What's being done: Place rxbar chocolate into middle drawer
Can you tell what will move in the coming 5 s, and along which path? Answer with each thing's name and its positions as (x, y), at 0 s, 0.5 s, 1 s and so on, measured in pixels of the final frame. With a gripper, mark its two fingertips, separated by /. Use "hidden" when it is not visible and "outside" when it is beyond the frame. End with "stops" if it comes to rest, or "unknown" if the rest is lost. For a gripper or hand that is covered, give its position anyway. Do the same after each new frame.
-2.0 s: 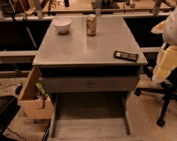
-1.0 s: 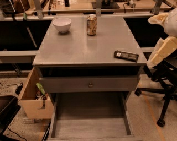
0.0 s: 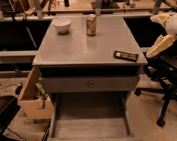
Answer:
robot gripper: (151, 18)/(148, 55) (151, 21)/(147, 55) (149, 23)/(144, 54) (150, 28)/(144, 58) (149, 35)/(140, 63) (145, 36)/(137, 63) (139, 34)/(133, 60) (138, 36)/(132, 61) (136, 38)/(131, 62) (133, 42)/(130, 62) (130, 46)/(129, 63)

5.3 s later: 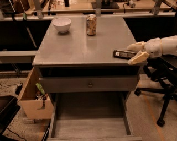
robot gripper: (128, 48)/(129, 63) (128, 49)/(129, 63) (128, 50)/(128, 63) (127, 50)/(128, 63) (127, 50)/(128, 63) (127, 50)/(128, 63) (127, 50)/(128, 63) (127, 50)/(128, 63) (130, 45)/(129, 63) (133, 40)/(129, 63) (130, 42)/(126, 61)

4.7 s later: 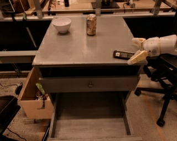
black chocolate rxbar: (125, 55) (125, 55) (124, 54) (124, 53) (124, 53) (130, 46) (140, 40) (155, 50) (154, 65) (145, 81) (136, 97)
robot gripper: (133, 40)/(129, 63) (129, 43)/(126, 60) (124, 48)/(123, 58) (124, 48)/(123, 56) (124, 48)/(123, 55) (130, 40)/(129, 48) (140, 34)/(140, 43) (157, 44)/(155, 55) (157, 58)/(154, 69) (147, 75)/(145, 84) (138, 92)/(136, 100)

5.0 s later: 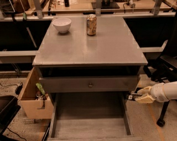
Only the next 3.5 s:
black chocolate rxbar: (136, 97) (128, 104) (112, 110) (99, 112) (92, 113) (91, 114) (92, 116) (91, 120)
robot gripper: (138, 92)/(136, 100) (130, 99)/(128, 107) (113, 104)/(112, 113) (99, 107)/(98, 116) (92, 107)/(91, 116) (92, 107)/(91, 117) (92, 104)/(91, 117) (96, 97)/(95, 127)

